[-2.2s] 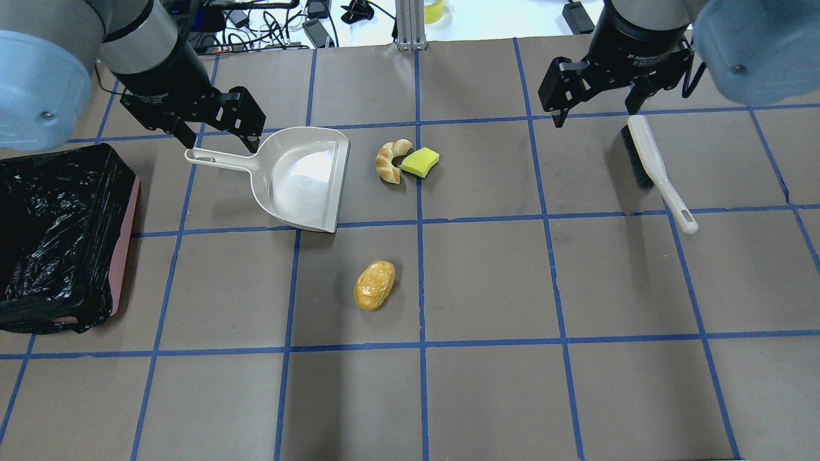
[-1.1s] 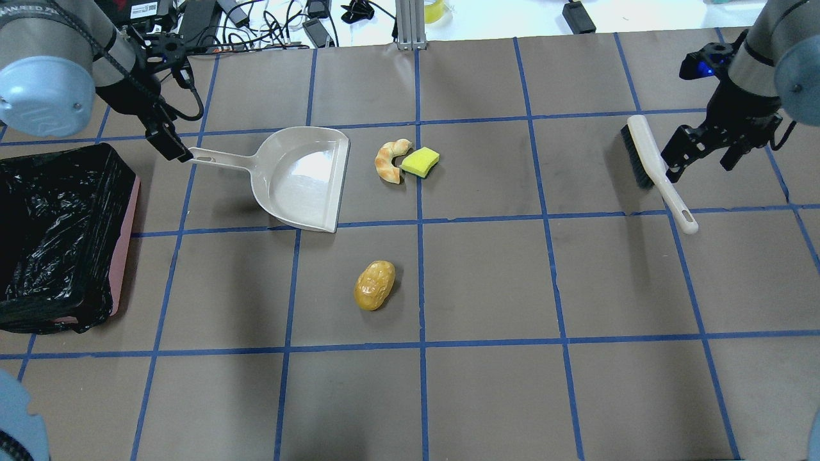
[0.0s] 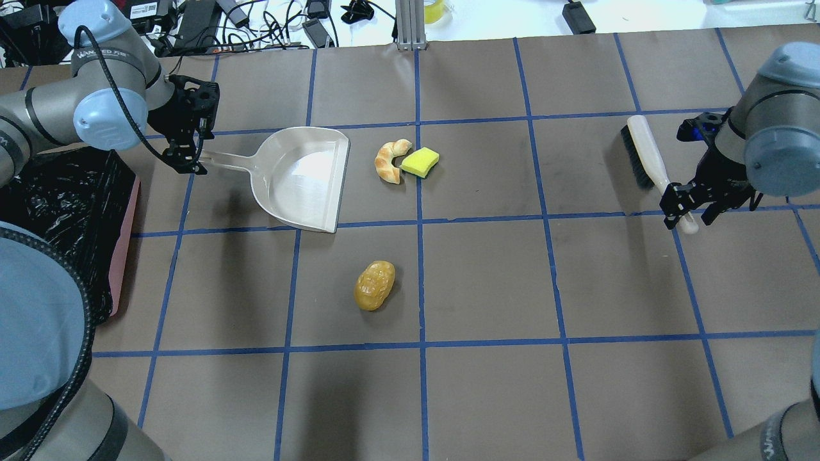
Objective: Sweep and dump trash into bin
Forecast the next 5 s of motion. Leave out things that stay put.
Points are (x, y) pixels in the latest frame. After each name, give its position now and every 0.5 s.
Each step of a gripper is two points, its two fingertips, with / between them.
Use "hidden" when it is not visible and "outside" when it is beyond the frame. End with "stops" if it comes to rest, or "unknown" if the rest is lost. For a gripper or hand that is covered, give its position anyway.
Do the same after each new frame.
white brush with black bristles: (653, 168) (647, 156) (638, 144) (575, 144) (517, 158) (389, 174) (314, 176) (316, 165) (375, 136) (399, 178) (351, 191)
croissant: (391, 160) (391, 160) (391, 160) (391, 160) (389, 160) (373, 164) (378, 164) (378, 164) (373, 167) (365, 168) hidden
yellow sponge: (420, 161) (420, 161) (420, 161) (420, 161) (420, 161) hidden (383, 180) (379, 178) (377, 179) (375, 178) hidden
robot's left gripper: (210, 140)/(204, 173) (213, 150)/(209, 172) (213, 156)/(211, 169) (213, 157)/(211, 170) stops
robot's right gripper: (667, 225)/(706, 221) (680, 222)/(694, 220) (657, 204)/(672, 201) (579, 206)/(594, 204) (472, 225)/(486, 224) (394, 241)/(408, 241) (307, 247)/(321, 246) (316, 233)/(331, 231) (396, 210)/(411, 209) (411, 246)/(425, 245) (362, 260)/(376, 260)

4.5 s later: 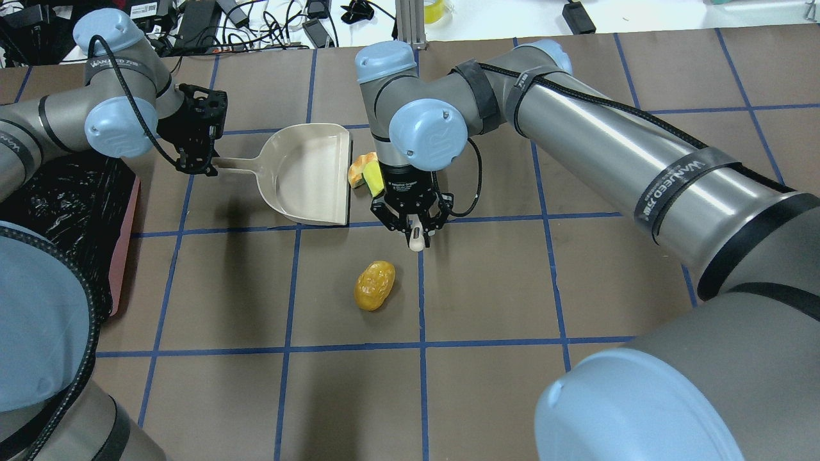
white dustpan: (297, 172) (297, 172) (297, 172) (295, 181) (291, 193) (286, 216) (291, 253) (296, 265) stops
white brush with black bristles: (402, 177) (354, 190) (319, 185) (350, 202) (400, 227) (453, 276) (472, 320) (469, 328) (467, 324) stops
croissant: (365, 168) hidden hidden hidden (296, 190) (292, 203) (298, 237) (302, 248) stops
yellow sponge: (375, 178) hidden (282, 192) (279, 202) (276, 215) (267, 237) (272, 274) (277, 287) stops
robot's left gripper: (217, 162)/(215, 175) (217, 162)/(215, 175) (217, 162)/(215, 175) (217, 163)/(214, 176) (212, 169)/(209, 182) (203, 189)/(198, 202) (207, 224)/(201, 238) (210, 235)/(204, 250) (211, 237)/(206, 252) stops
robot's right gripper: (413, 244)/(427, 244) (365, 260)/(379, 260) (311, 255)/(326, 256) (332, 242)/(347, 242) (387, 281)/(404, 281) (442, 351)/(460, 353) (449, 397)/(466, 401) (444, 401)/(461, 406) (441, 395)/(458, 400) stops

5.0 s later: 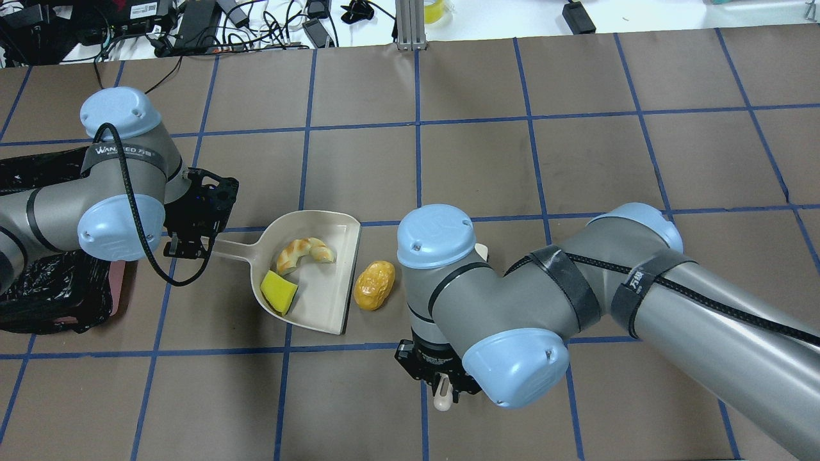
white dustpan: (297, 269) (297, 269) (297, 269) (297, 269) (297, 269) (297, 269) (297, 273) (296, 278) (291, 286) stops
white brush with black bristles: (463, 321) (451, 329) (403, 301) (352, 273) (325, 256) (350, 248) (382, 295) (410, 365) (372, 349) (348, 334) (335, 310)
croissant: (304, 252) (304, 252) (304, 252) hidden hidden (300, 254) (299, 256) (297, 260) (294, 267) (294, 266) (299, 257)
golden potato: (374, 286) (374, 286) hidden hidden (364, 297) (369, 333) hidden hidden hidden (345, 284) (330, 261)
robot's left gripper: (211, 241)/(206, 256) (211, 241)/(205, 256) (211, 241)/(205, 256) (211, 241)/(205, 256) (210, 241)/(205, 256) (211, 241)/(205, 256) (211, 241)/(205, 256) (209, 249)/(204, 264) (205, 257)/(199, 272) stops
robot's right gripper: (438, 393)/(455, 398) (422, 399)/(437, 404) (382, 366)/(397, 371) (317, 332)/(332, 335) (304, 320)/(318, 323) (334, 316)/(349, 317) (387, 370)/(403, 372) (374, 433)/(388, 441) (328, 417)/(341, 426) (302, 399)/(315, 406) (294, 374)/(308, 380)

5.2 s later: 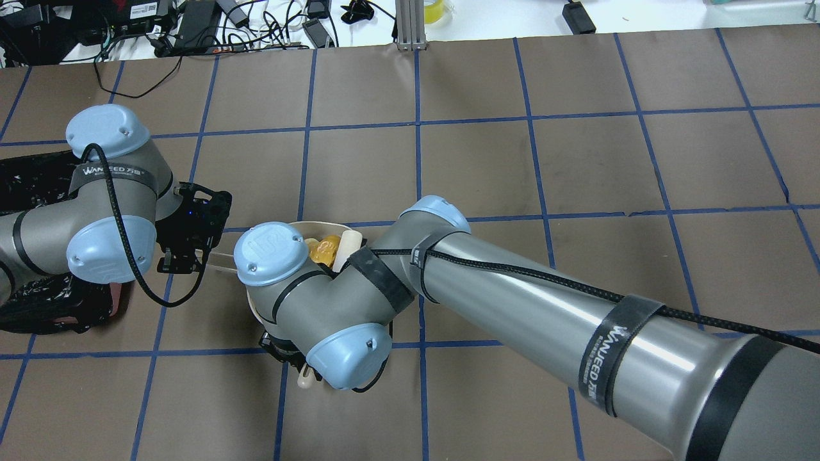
white dustpan: (290, 282) (294, 274) (285, 256) (222, 225) (144, 192) (53, 202) (3, 221) (0, 227) (0, 223) (1, 213) (10, 196)
white brush with black bristles: (331, 302) (347, 296) (407, 245) (507, 200) (616, 159) (653, 153) (655, 156) stops
croissant: (301, 254) hidden (274, 234) (212, 211) (132, 181) (43, 189) (0, 200) hidden (67, 218) stops
yellow sponge: hidden hidden (275, 278) (219, 254) (145, 222) (55, 232) (0, 246) hidden (63, 247) stops
golden potato: (325, 254) (329, 247) (313, 231) (248, 200) (169, 165) (77, 174) (18, 194) (0, 205) hidden hidden hidden
robot's left gripper: (206, 254)/(201, 270) (211, 250)/(206, 266) (201, 246)/(197, 261) (143, 226)/(141, 241) (38, 205)/(37, 221) outside outside outside outside outside outside
robot's right gripper: (304, 372)/(319, 376) (334, 363)/(349, 367) (400, 316)/(416, 317) (514, 260)/(530, 260) (634, 218)/(650, 217) (668, 215)/(683, 214) (669, 215)/(684, 214) (670, 217)/(684, 216) (670, 218)/(684, 217) (670, 217)/(685, 216) (670, 207)/(708, 203)

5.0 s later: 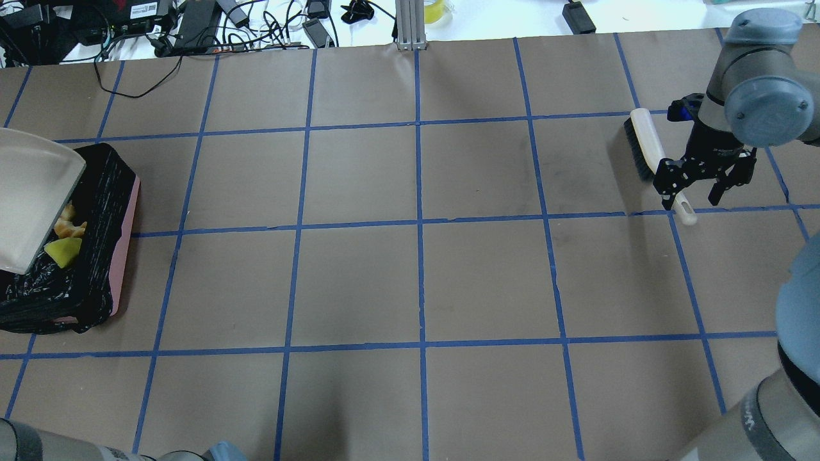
white dustpan: (10, 195) (98, 151) (200, 139) (257, 147) (267, 157) (277, 167) (283, 173) stops
robot's left gripper: outside outside (115, 116)/(111, 131) (185, 138)/(181, 151) (199, 147)/(195, 160) (205, 146)/(201, 161) (215, 128)/(211, 155) (232, 117)/(236, 144) (245, 113)/(256, 141) (258, 116)/(280, 143) (258, 123)/(286, 147)
robot's right gripper: (670, 205)/(709, 202) (682, 174)/(736, 168) (681, 157)/(738, 149) stops

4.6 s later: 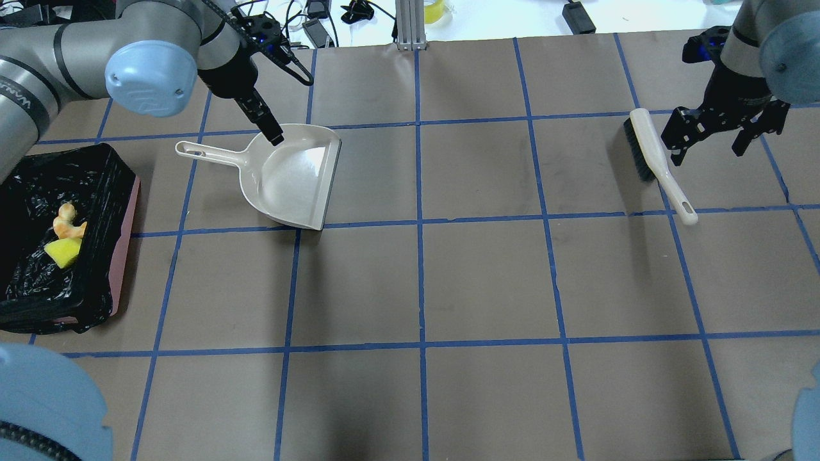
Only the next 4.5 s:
robot's left gripper: (259, 119)/(282, 145) (257, 123)/(286, 147) (257, 124)/(287, 147) (257, 125)/(287, 148) (256, 124)/(287, 148) (255, 124)/(286, 147) (255, 124)/(287, 145) (237, 127)/(282, 142) (202, 141)/(260, 148) (188, 152)/(251, 156)
robot's right gripper: (677, 162)/(734, 153) (677, 162)/(734, 153) (677, 162)/(734, 153) (676, 162)/(734, 153) (676, 162)/(734, 153) (676, 162)/(733, 153) (676, 162)/(733, 153) (674, 163)/(731, 155) (678, 147)/(737, 139) (687, 101)/(757, 97)

